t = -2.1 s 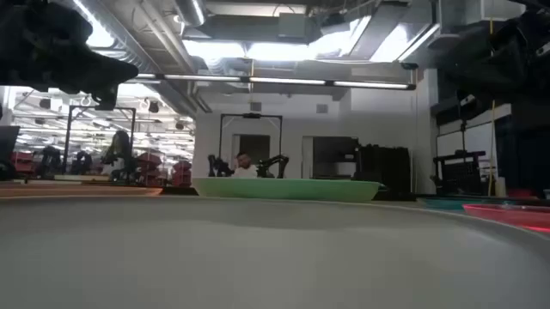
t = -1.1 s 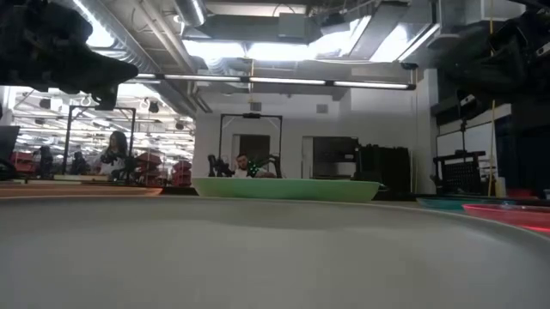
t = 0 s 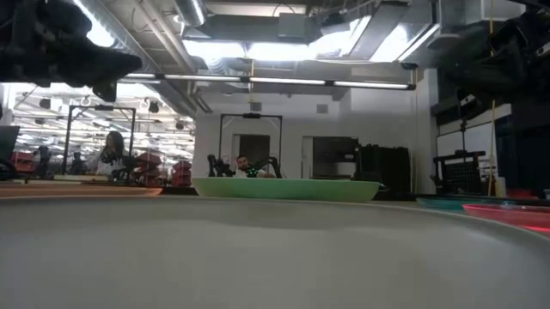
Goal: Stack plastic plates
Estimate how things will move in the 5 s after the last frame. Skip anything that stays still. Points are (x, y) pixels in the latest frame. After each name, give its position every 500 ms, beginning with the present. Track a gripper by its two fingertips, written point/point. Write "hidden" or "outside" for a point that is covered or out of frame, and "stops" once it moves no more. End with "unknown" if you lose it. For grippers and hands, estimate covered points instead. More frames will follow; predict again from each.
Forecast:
robot's left gripper: (140, 60)/(139, 59) (146, 47)/(146, 47) (155, 43)/(155, 42) (184, 49)/(184, 48) (214, 37)/(214, 36) (218, 53)/(221, 45) (248, 77)/(258, 69) (249, 87)/(259, 82) (227, 129)/(240, 124) (221, 174)/(234, 171) (216, 192)/(228, 190)
robot's right gripper: (448, 80)/(447, 81) (439, 78)/(439, 79) (434, 74)/(434, 74) (436, 57)/(436, 58) (437, 51)/(437, 52) (436, 58)/(436, 59) (436, 58)/(436, 59) (435, 63)/(435, 64) stops

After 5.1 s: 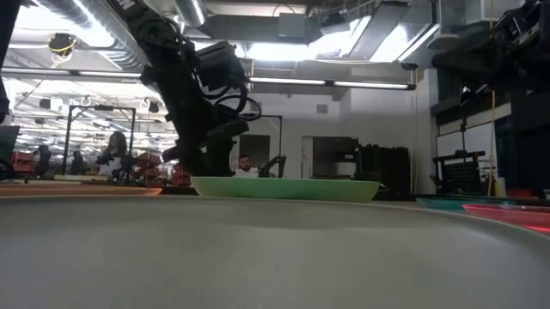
light green plate: (285, 189) (285, 189) (288, 188) (290, 186) (297, 186) (305, 149) (258, 92) (176, 39) (184, 92) (192, 145) (198, 187)
robot's left gripper: (216, 191)/(228, 190) (228, 186)/(234, 185) (229, 187)/(233, 186) (228, 194)/(232, 194) (245, 191)/(245, 191) (259, 148)/(259, 148) (258, 97)/(258, 96) (218, 93)/(218, 92) (205, 165)/(204, 164) (201, 157)/(200, 148) (218, 48)/(213, 31)

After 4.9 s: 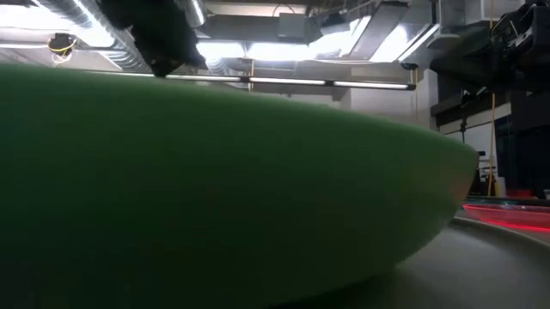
light green plate: (198, 187) (198, 187) (198, 187) (198, 187) (198, 187) (200, 188) (236, 198) (305, 195) (327, 193) stops
large gray plate: (249, 256) (249, 256) (249, 256) (249, 256) (249, 256) (251, 256) (269, 252) (326, 234) (345, 226) stops
robot's left gripper: (206, 62)/(200, 46) outside outside outside outside outside outside (142, 262)/(153, 263) (151, 241)/(158, 240) (116, 65)/(118, 52) (102, 95)/(105, 94)
robot's right gripper: (433, 69)/(432, 70) (432, 69)/(432, 70) (434, 61)/(434, 61) (443, 49)/(443, 50) (443, 50)/(443, 51) (446, 62)/(446, 63) (447, 62)/(447, 62) (447, 62)/(447, 62) (447, 64)/(447, 65) (447, 65)/(446, 65) (443, 62)/(443, 63)

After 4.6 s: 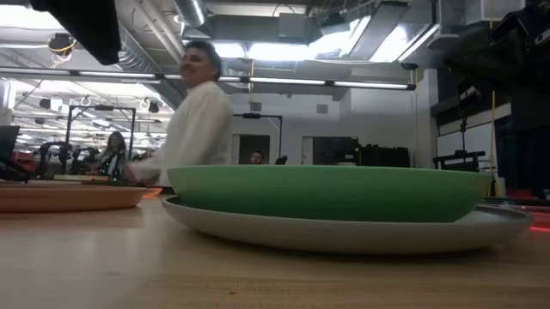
opaque orange plate: (62, 198) (62, 198) (62, 198) (62, 198) (62, 198) (62, 198) (62, 198) (62, 198) (69, 198) (77, 197) (77, 197)
robot's left gripper: (112, 65)/(113, 55) (107, 96)/(109, 97) (124, 99)/(125, 104) (99, 138)/(103, 140) (107, 153)/(112, 154) (99, 169)/(104, 170) (77, 193)/(78, 197) (70, 208)/(70, 212) (89, 207)/(88, 208) (90, 166)/(86, 166) (120, 134)/(119, 125)
robot's right gripper: (447, 65)/(446, 66) (440, 64)/(440, 64) (435, 63)/(435, 63) stops

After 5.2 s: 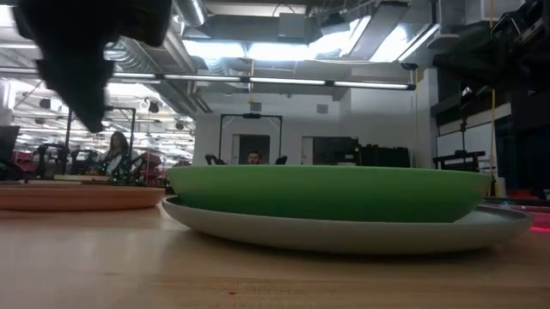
dark green plate: hidden hidden hidden hidden hidden hidden hidden hidden (10, 145) (76, 65) (252, 81)
robot's left gripper: (98, 133)/(98, 121) outside outside outside outside outside outside outside outside outside (277, 13)/(277, 13)

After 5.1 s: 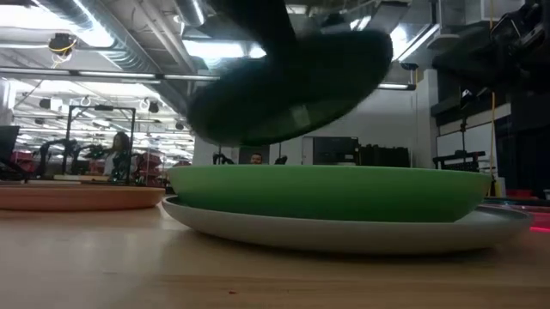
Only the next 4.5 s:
opaque orange plate: (77, 197) (77, 197) (77, 197) (77, 197) (77, 197) (77, 197) (80, 195) (98, 183) (186, 127) (263, 108)
dark green plate: (290, 88) (325, 161) hidden hidden hidden hidden hidden hidden hidden hidden
robot's left gripper: (293, 59)/(293, 59) (319, 155)/(320, 154) (245, 93)/(238, 86) (144, 93)/(138, 90) (100, 161)/(94, 160) (74, 191)/(64, 195) (66, 209)/(59, 214) (90, 195)/(89, 195) (181, 104)/(181, 103) (268, 66)/(268, 65)
robot's right gripper: (436, 69)/(435, 69) (436, 70)/(436, 71) (436, 77)/(436, 78) (433, 81)/(432, 82) (428, 89)/(428, 90) stops

